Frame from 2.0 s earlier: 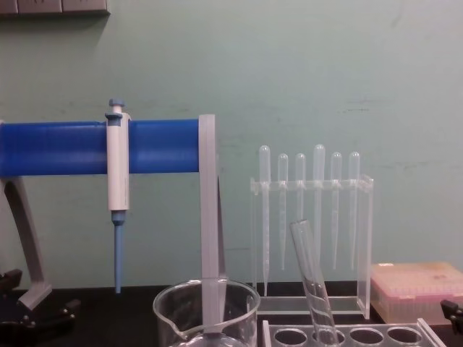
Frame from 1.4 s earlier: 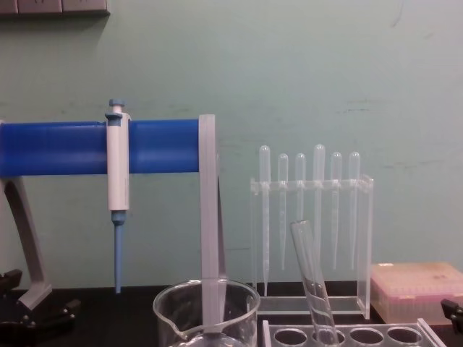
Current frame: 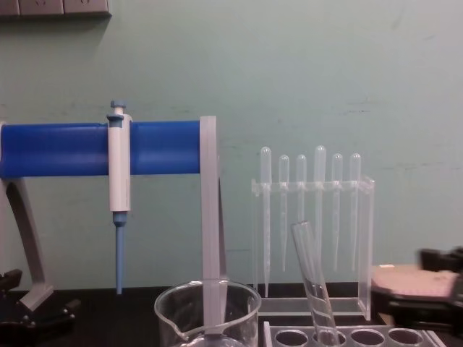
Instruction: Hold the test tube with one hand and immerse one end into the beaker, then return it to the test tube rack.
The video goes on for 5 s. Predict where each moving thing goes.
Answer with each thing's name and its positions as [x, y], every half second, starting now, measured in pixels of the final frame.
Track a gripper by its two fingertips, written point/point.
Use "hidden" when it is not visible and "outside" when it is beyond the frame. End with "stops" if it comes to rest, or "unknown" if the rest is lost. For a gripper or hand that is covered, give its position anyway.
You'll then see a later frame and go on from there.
glass test tube: [323, 320] [323, 319] [323, 319] [324, 313] [331, 277] [344, 210] [343, 212] stops
robot's right gripper: [376, 301]/[420, 261] [290, 293]/[329, 262] [282, 291]/[312, 267] [293, 281]/[306, 272] [305, 227]/[315, 221] [316, 163]/[330, 157] [317, 164]/[330, 159] [317, 168]/[330, 164] stops

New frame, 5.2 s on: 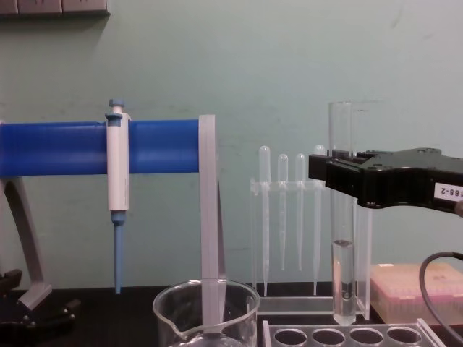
glass test tube: [342, 213] [342, 213] [342, 213] [342, 213] [342, 213] [342, 213] [317, 204] [256, 179] [210, 197] [202, 260] [210, 288]
robot's right gripper: [317, 168]/[330, 163] [317, 168]/[330, 163] [317, 168]/[330, 163] [317, 168]/[330, 163] [317, 168]/[330, 163] [317, 168]/[330, 163] [317, 168]/[330, 163] [248, 118]/[262, 114] [179, 148]/[193, 144] [182, 217]/[196, 212] [185, 242]/[199, 236]

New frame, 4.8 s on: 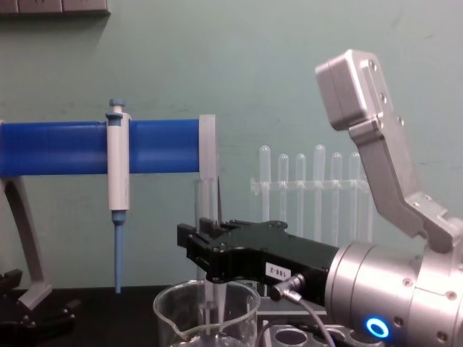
glass test tube: [210, 283] [210, 295] stops
robot's right gripper: [185, 234]/[199, 229] [187, 251]/[202, 245] stops

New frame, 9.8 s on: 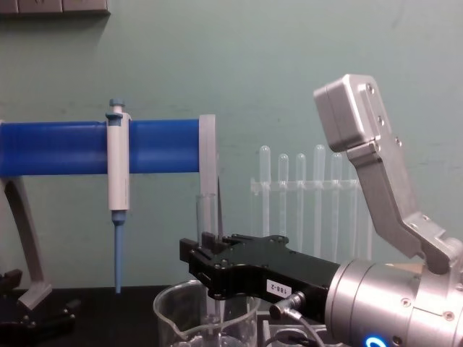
glass test tube: [210, 295] [210, 295] [210, 295] [209, 232] [264, 167] [309, 180] [322, 226] [336, 272] [337, 300] [336, 315] [357, 327]
robot's right gripper: [187, 249]/[202, 243] [187, 249]/[202, 243] [187, 249]/[202, 243] [183, 190]/[198, 185] [234, 93]/[250, 90] [316, 150]/[330, 146] [315, 199]/[329, 194] [314, 225]/[328, 221] [315, 254]/[329, 248] [309, 276]/[328, 268] [330, 317]/[378, 294]

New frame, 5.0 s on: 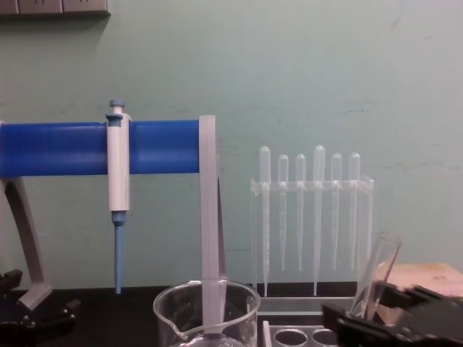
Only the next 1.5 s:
robot's right gripper: [330, 317]/[378, 294] [426, 335]/outside outside [450, 323]/outside

